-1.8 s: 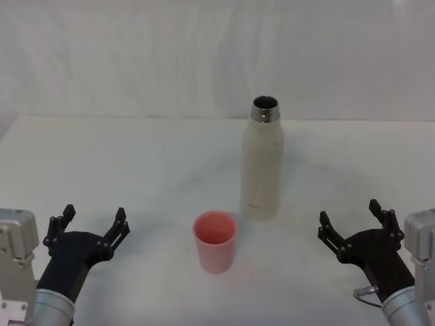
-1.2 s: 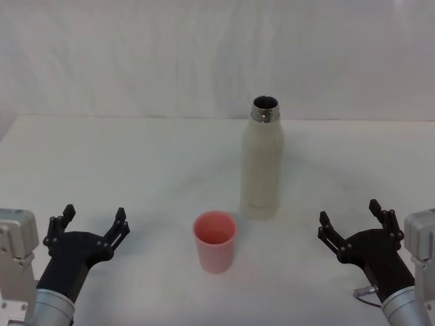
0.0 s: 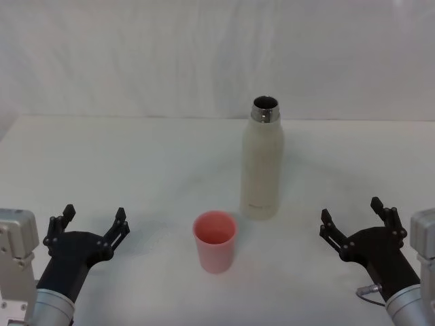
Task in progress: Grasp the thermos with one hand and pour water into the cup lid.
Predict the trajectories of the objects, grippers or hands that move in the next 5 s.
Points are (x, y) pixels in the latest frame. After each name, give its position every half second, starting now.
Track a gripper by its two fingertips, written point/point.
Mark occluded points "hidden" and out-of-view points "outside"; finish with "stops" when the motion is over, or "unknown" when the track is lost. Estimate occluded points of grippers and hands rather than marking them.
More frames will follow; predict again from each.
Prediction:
robot's right gripper: (328, 205)/(374, 195) (313, 204)/(355, 191) (294, 206)/(331, 189) (286, 194)/(322, 176) (275, 185)/(310, 166) (267, 179)/(301, 160) (262, 172)/(296, 154) (256, 168)/(290, 150) (252, 162)/(285, 144) (247, 159)/(280, 140) (245, 158)/(278, 139)

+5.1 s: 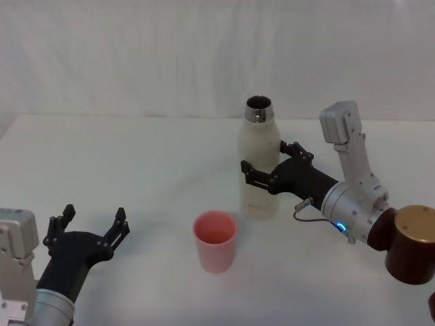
cream thermos bottle: (259, 161) (260, 161) (261, 161) (260, 161) (263, 159) (276, 156) (292, 169) (287, 182) (279, 190) (280, 190) (286, 193)
robot's right gripper: (245, 157)/(278, 139) (243, 156)/(276, 138) (242, 155)/(275, 137) (243, 154)/(274, 137) (243, 154)/(275, 137) (256, 151)/(290, 129) (271, 171)/(302, 140) (270, 187)/(296, 150) (266, 198)/(286, 158) (269, 202)/(285, 161) (271, 208)/(282, 166)

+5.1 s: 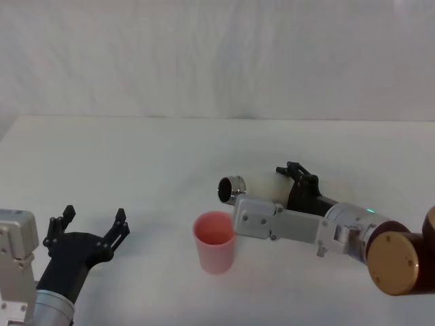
cream thermos bottle: (287, 194) (290, 197) (294, 200) (294, 199) (293, 198) (293, 196) (295, 194) (295, 192) (295, 190) (294, 189) (293, 187)
robot's right gripper: (271, 209)/(282, 166) (275, 212)/(284, 169) (279, 216)/(286, 173) (281, 218)/(286, 174) (280, 215)/(284, 172) (280, 213)/(282, 170) (283, 212)/(283, 169) (283, 210)/(283, 167) (284, 209)/(282, 167) (284, 208)/(281, 165) (283, 207)/(279, 164)

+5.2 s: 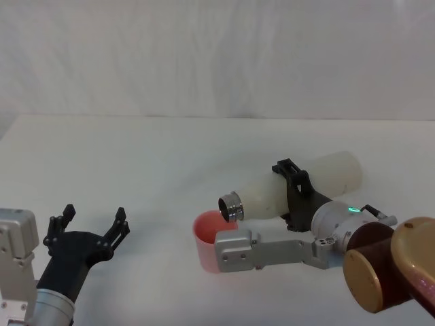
cream thermos bottle: (293, 187) (293, 186) (292, 186) (293, 184) (293, 184) (293, 183) (291, 184) (293, 179) (298, 169) (305, 153) (304, 143)
robot's right gripper: (283, 206)/(279, 164) (283, 206)/(278, 164) (283, 206)/(278, 164) (283, 204)/(279, 162) (284, 204)/(279, 162) (283, 205)/(278, 163) (283, 205)/(278, 163) (282, 201)/(279, 159) (283, 189)/(291, 144) (284, 164)/(313, 125) (279, 146)/(317, 118)

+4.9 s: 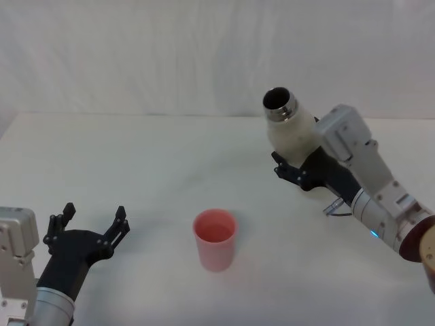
cream thermos bottle: (303, 143) (302, 142) (293, 142) (280, 148) (273, 157) (272, 162) (270, 162) (268, 162) (267, 161) (267, 162) (267, 166)
robot's right gripper: (277, 149)/(315, 119) (285, 138)/(323, 119) (274, 135)/(310, 120) (261, 139)/(295, 126) (254, 148)/(288, 135) (254, 151)/(287, 138) (253, 153)/(285, 138) (250, 155)/(283, 140) stops

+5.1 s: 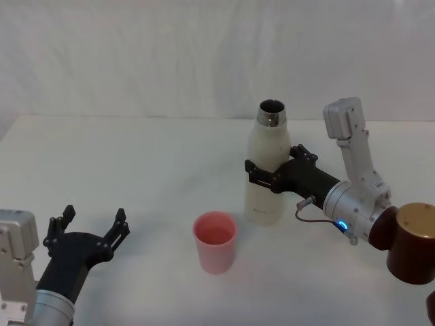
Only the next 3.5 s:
robot's right gripper: (249, 156)/(283, 140) (253, 157)/(287, 141) (260, 163)/(295, 146) (278, 177)/(316, 160) (273, 199)/(311, 182) (268, 207)/(305, 190) stops

